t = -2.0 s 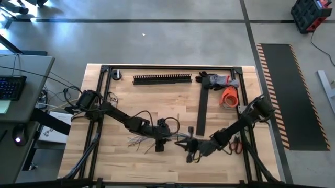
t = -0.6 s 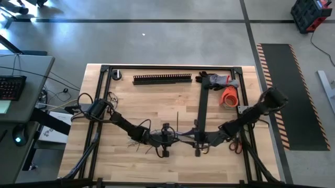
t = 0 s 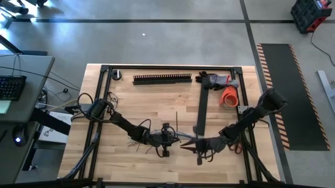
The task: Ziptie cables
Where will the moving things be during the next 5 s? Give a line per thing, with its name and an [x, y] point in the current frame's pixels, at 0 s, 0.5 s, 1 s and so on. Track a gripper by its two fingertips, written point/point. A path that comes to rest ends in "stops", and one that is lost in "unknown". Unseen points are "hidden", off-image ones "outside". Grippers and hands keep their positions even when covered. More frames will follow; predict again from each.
robot's right gripper: [179, 147]/[179, 146] [178, 142]/[178, 142] [177, 143]/[177, 143] [177, 143]/[177, 143] [178, 145]/[178, 141] [177, 136]/[178, 132] [176, 120]/[179, 114] [175, 111]/[179, 106] [174, 114]/[175, 111] [174, 115]/[174, 115] [174, 118]/[174, 118]

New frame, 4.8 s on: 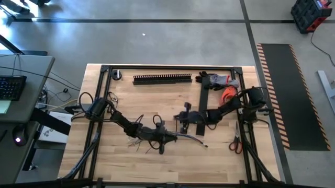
black zip tie: [176, 128] [178, 129] [180, 130] [181, 132] [181, 133] [180, 133] [180, 134] stops
robot's right gripper: [174, 117]/[174, 117] [176, 120]/[176, 120] [177, 120]/[177, 120] [177, 124]/[177, 124] [177, 126]/[177, 126] [176, 127]/[176, 127] [176, 129]/[176, 129] [175, 130]/[175, 130] [178, 127]/[178, 127] [177, 129]/[177, 129] [176, 130]/[176, 130]

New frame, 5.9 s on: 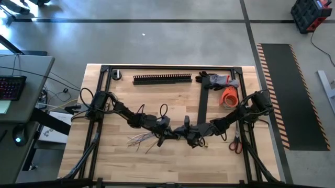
robot's right gripper: [174, 132]/[174, 132] [174, 134]/[174, 134] [174, 134]/[173, 131] [178, 128]/[177, 125] [176, 126]/[176, 126] [176, 125]/[176, 125] [177, 126]/[177, 126] [176, 128]/[176, 128] [175, 129]/[175, 129] stops

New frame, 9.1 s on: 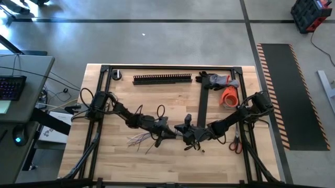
robot's right gripper: [174, 127]/[174, 127] [175, 127]/[175, 127] [175, 126]/[175, 126] [175, 127]/[175, 127] [175, 127]/[175, 127] [174, 127]/[174, 127] [174, 127]/[174, 127] [174, 128]/[174, 128] [175, 128]/[174, 126] [175, 129]/[175, 129] [173, 134]/[173, 134]

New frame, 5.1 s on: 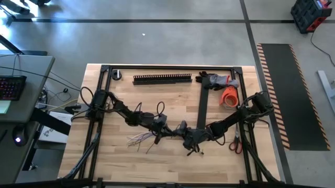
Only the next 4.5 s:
robot's right gripper: [173, 133]/[173, 133] [174, 130]/[173, 128] [174, 129]/[174, 129] [173, 133]/[173, 133] [176, 128]/[176, 126] [178, 132]/[181, 126] [180, 137]/[184, 130] [177, 142]/[181, 137] [177, 141]/[181, 136] [175, 138]/[180, 134]

